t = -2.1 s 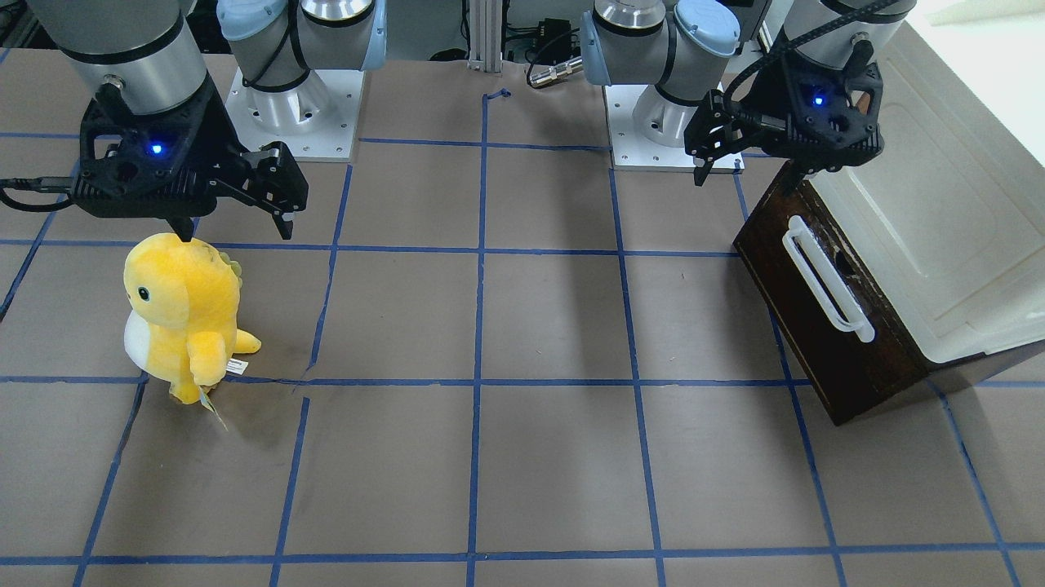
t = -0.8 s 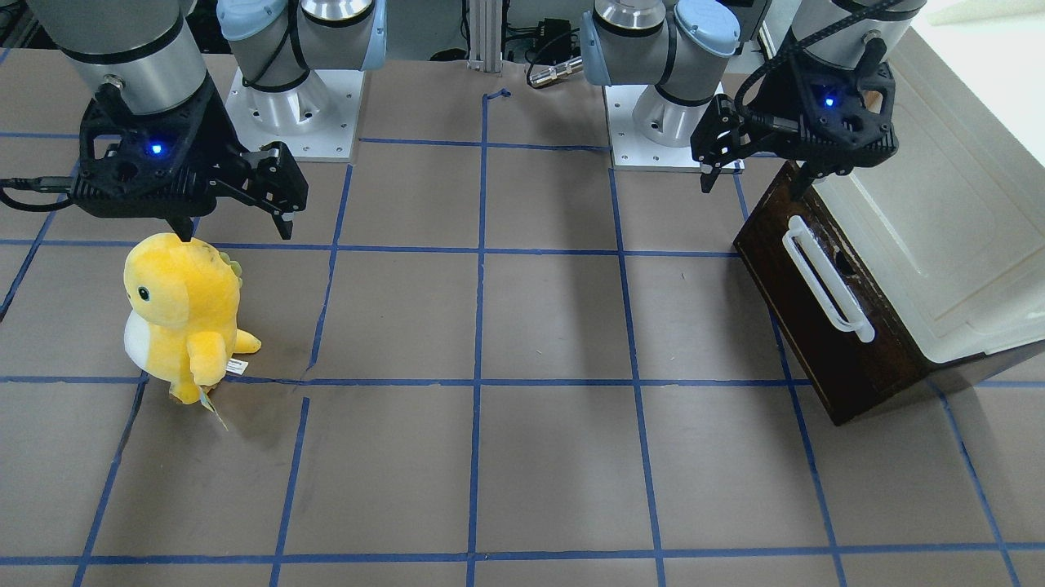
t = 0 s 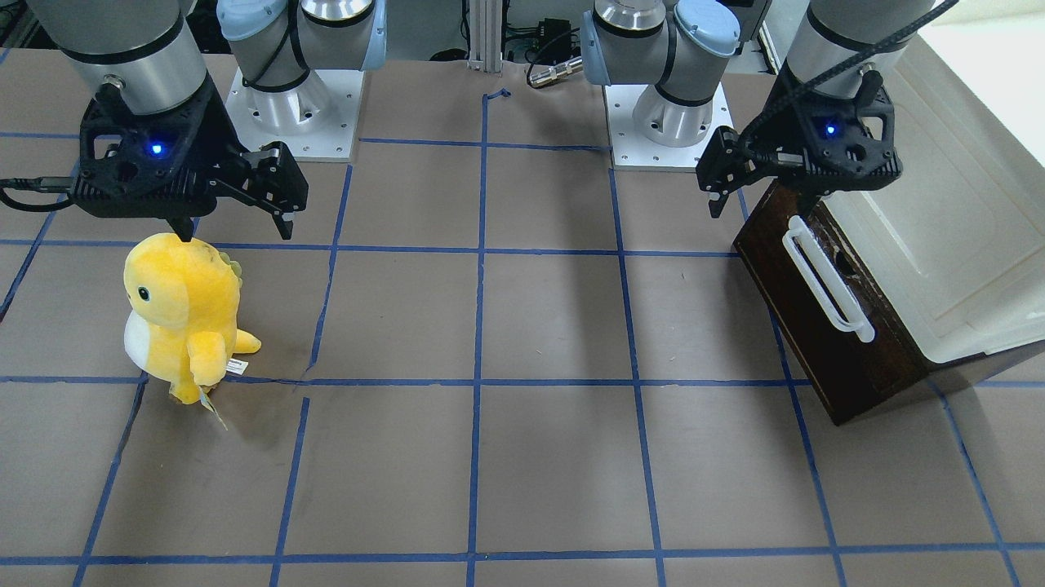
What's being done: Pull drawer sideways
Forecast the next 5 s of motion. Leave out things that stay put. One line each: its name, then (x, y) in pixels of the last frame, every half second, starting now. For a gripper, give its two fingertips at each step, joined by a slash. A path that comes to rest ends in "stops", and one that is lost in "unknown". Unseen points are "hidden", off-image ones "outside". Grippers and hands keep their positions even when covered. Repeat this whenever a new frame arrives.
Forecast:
right gripper: (715, 215)/(802, 218) (723, 264)/(808, 273) (747, 294)/(819, 307) (805, 284)/(841, 297) (827, 279)/(849, 292) (831, 276)/(849, 290) (834, 274)/(849, 288) stops

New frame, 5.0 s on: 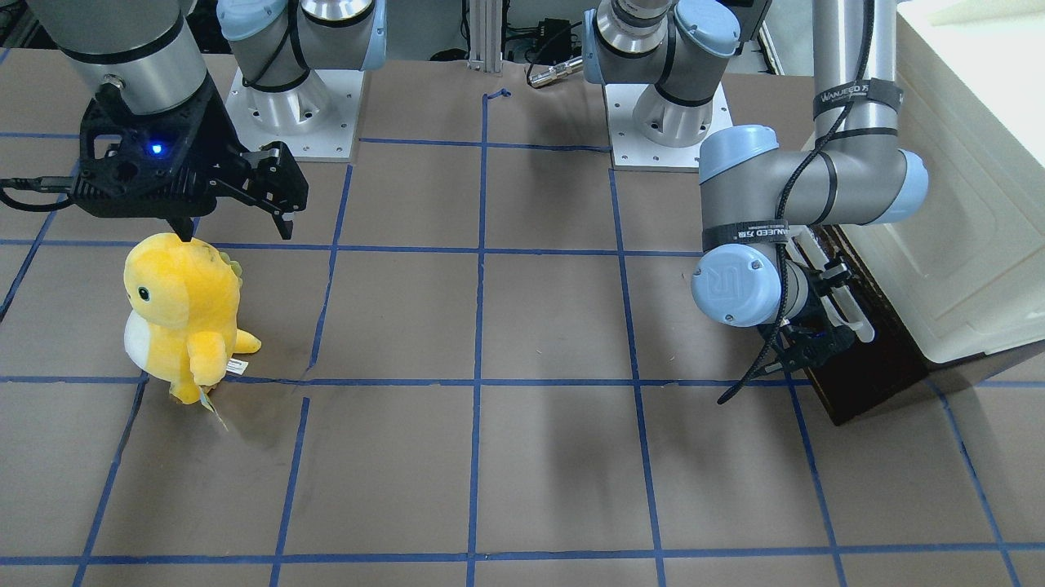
dark wooden drawer with white handle: (900, 277) (899, 277) (899, 277) (898, 277) (899, 277) (899, 277) (896, 278) (890, 279) (883, 281) (871, 283) (858, 286)
right gripper: (838, 271)/(851, 285) (837, 270)/(850, 285) (836, 269)/(850, 284) (836, 269)/(849, 284) (838, 270)/(851, 284) (840, 270)/(853, 285) (836, 271)/(849, 286) (829, 272)/(842, 286) (821, 273)/(834, 287) (809, 274)/(822, 288) (795, 275)/(808, 290)

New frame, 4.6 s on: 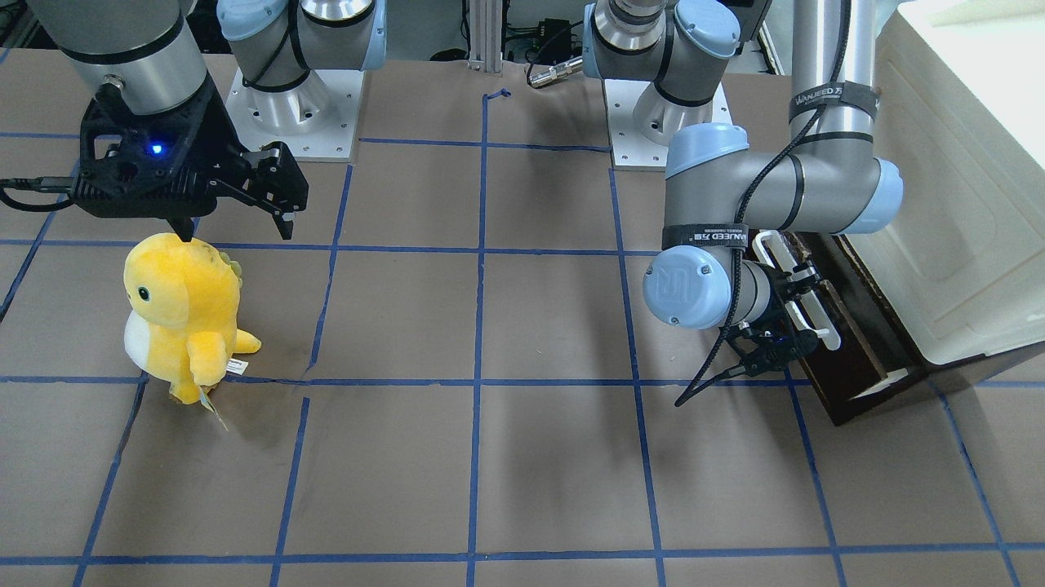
dark wooden drawer with white handle: (869, 284) (856, 286) (843, 289) (832, 291) (823, 293) (815, 294) (809, 296) stops
right gripper: (807, 274)/(820, 289) (792, 275)/(805, 290) (777, 277)/(791, 291) (765, 277)/(779, 292) (756, 278)/(770, 293) (747, 279)/(761, 295) (732, 281)/(755, 295) (710, 286)/(753, 294) (689, 292)/(752, 294) (675, 252)/(758, 251) (675, 214)/(767, 216)

